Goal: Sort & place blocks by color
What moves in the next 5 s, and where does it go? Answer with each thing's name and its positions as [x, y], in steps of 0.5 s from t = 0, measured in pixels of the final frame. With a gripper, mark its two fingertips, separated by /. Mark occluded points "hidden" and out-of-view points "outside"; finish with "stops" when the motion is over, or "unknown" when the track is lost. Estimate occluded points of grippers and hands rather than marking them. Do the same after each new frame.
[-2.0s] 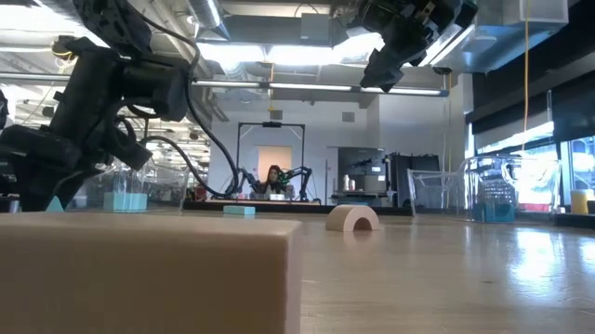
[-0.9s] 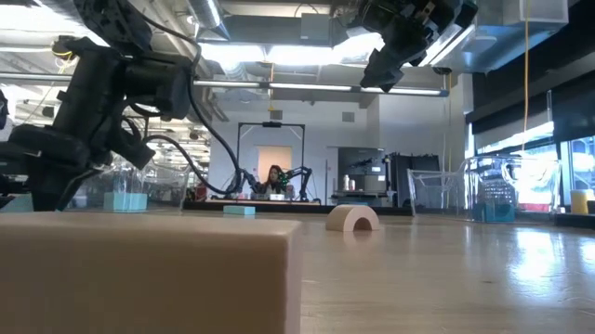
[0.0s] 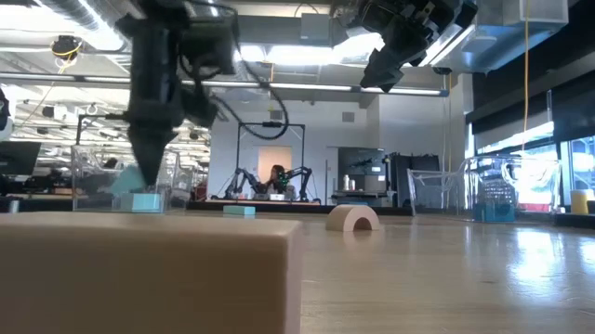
light teal triangular block: [128, 182] [147, 150] [158, 131] [137, 164] [128, 174] [126, 177] [126, 179] [126, 181] [118, 189] [108, 199] [106, 201]
robot's left gripper: [152, 182]/[153, 183] [187, 122]/[192, 123] [165, 136]/[172, 139] [148, 170]/[157, 173] [138, 177]/[148, 180] [139, 177]/[149, 180] [140, 177]/[150, 180] [139, 176]/[148, 180] [140, 177]/[150, 180] [155, 156]/[164, 157] [162, 123]/[171, 122]
robot's right gripper: [369, 72]/[362, 84] [369, 72]/[362, 84] [369, 72]/[362, 84] [369, 72]/[362, 84] [369, 72]/[362, 84] [369, 72]/[361, 84] [367, 71]/[360, 83] [357, 64]/[351, 76] [349, 57]/[343, 69] [337, 65]/[337, 76] [339, 80]/[341, 87]

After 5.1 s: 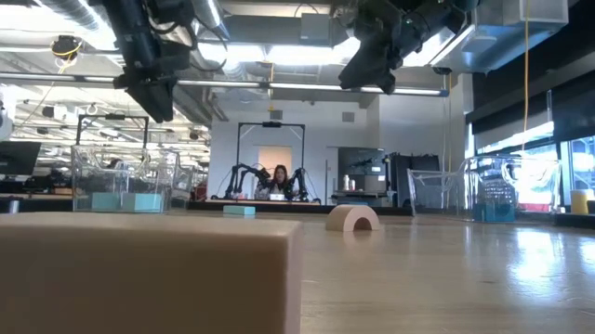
dark blue rectangular block: [352, 208] [352, 208] [352, 208] [352, 208] [352, 208] [352, 208] [352, 208] [352, 208] [354, 198] [362, 177] [387, 148]
robot's left gripper: [164, 120]/[172, 119] [181, 114]/[189, 111] [186, 112]/[196, 108] stops
robot's right gripper: [339, 80]/[341, 87] [350, 98]/[354, 106] [358, 95]/[359, 96] [364, 126]/[358, 128] [358, 175]/[348, 176] [355, 202]/[345, 202] [358, 202]/[347, 202] [359, 217]/[348, 216] [356, 215]/[350, 214] [373, 177]/[368, 181] [392, 147]/[389, 152]

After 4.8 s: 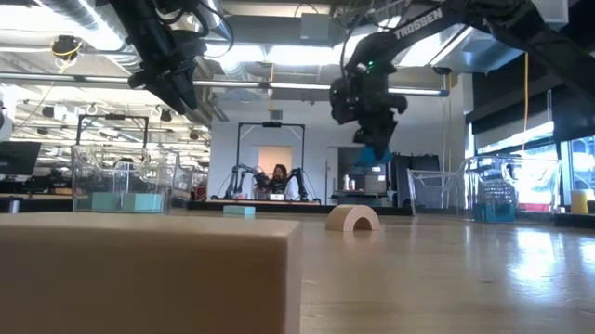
dark blue rectangular block: [373, 157] [409, 134] [425, 135] [437, 164] [448, 192] [456, 209] stops
robot's left gripper: [186, 112]/[196, 108] [186, 111]/[195, 108] [186, 111]/[195, 108] [186, 111]/[195, 108] [188, 111]/[197, 107] [188, 111]/[197, 107] [189, 111]/[197, 106] [193, 108]/[198, 102] [217, 87]/[213, 79] [266, 102]/[266, 94] [313, 121]/[322, 109]
robot's right gripper: [379, 160]/[375, 165] [411, 138]/[412, 142] [424, 139]/[429, 143] [450, 169]/[457, 172] [457, 199]/[464, 199] [452, 198]/[467, 199] [436, 163]/[445, 167] [416, 71]/[401, 86] [414, 77]/[397, 91] stops

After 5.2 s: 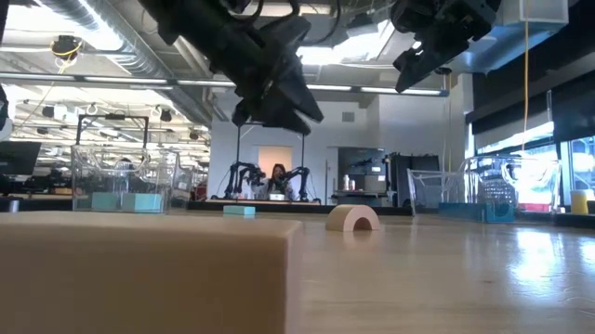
tan arch block: [352, 218] [352, 218] [352, 218] [352, 218] [352, 218] [354, 218] [361, 218] [361, 218] [360, 217] [355, 204] [318, 168]
robot's left gripper: [310, 129]/[321, 118] [316, 143]/[331, 125] [342, 182]/[360, 168] [336, 197]/[356, 190] [334, 205]/[356, 198] [341, 214]/[363, 207] [337, 225]/[359, 221] [335, 234]/[356, 231] [335, 234]/[351, 232] [340, 233]/[350, 230] [320, 177]/[328, 170]

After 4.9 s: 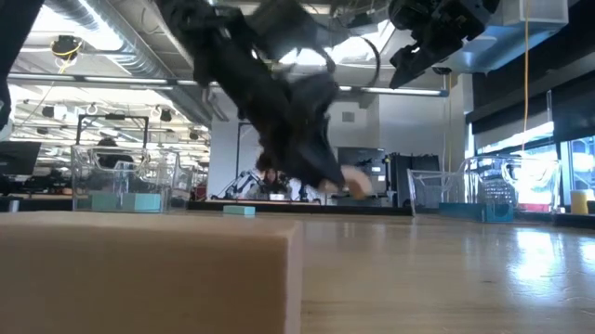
tan arch block: [345, 182] [208, 111] [72, 40] hidden hidden hidden hidden hidden hidden hidden hidden
robot's left gripper: [332, 189]/[341, 184] [248, 107]/[251, 95] [74, 55]/[67, 29] outside outside outside outside outside outside outside [150, 39]/[113, 18]
robot's right gripper: [408, 74]/[391, 87] [405, 73]/[389, 86] [401, 39]/[379, 59] [404, 30]/[380, 52] [404, 30]/[380, 52] [404, 30]/[380, 52] [404, 30]/[380, 52] [404, 30]/[380, 52] [404, 30]/[380, 52] [419, 10]/[388, 38] outside/[402, 24]

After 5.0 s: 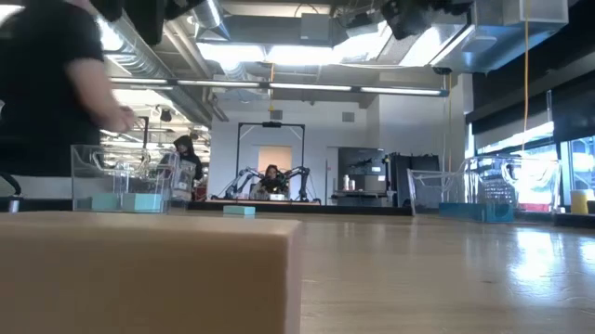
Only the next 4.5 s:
dark blue triangular block: hidden hidden hidden hidden hidden hidden hidden [560, 98] [517, 107] [476, 130]
robot's left gripper: [150, 39]/[113, 18] [153, 40]/[115, 21] [152, 42]/[113, 27] [152, 41]/[111, 28] [152, 42]/[109, 28] [158, 45]/[117, 32] [162, 55]/[126, 44] [170, 65]/[137, 56] [226, 76]/[209, 69] [245, 83]/[237, 75]
robot's right gripper: outside/[402, 24] outside outside outside outside outside outside outside [503, 114]/[512, 111] [472, 133]/[480, 130]

